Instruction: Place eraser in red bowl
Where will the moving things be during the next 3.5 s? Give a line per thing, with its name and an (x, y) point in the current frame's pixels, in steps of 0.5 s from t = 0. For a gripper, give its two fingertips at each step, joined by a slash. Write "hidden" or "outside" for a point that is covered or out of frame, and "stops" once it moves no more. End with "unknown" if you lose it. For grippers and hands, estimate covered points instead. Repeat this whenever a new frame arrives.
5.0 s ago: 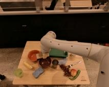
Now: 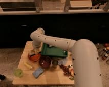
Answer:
eraser with black felt: (35, 52) (34, 52) (31, 52) (30, 54) (30, 54) (31, 54) (33, 54) (35, 55)
robot gripper: (36, 54)/(35, 51) (36, 54)/(34, 51) (34, 54)/(32, 51) (34, 55)/(31, 52) (34, 55)/(31, 52) (35, 55)/(32, 52) (36, 54)/(31, 51) (38, 53)/(31, 49)

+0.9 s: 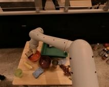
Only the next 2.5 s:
eraser with black felt: (31, 52) (30, 53) (30, 54) (31, 54) (33, 54) (35, 55)
robot gripper: (34, 54)/(32, 51) (34, 55)/(31, 52) (34, 55)/(31, 52) (34, 55)/(32, 52) (36, 54)/(31, 51) (38, 53)/(31, 50)

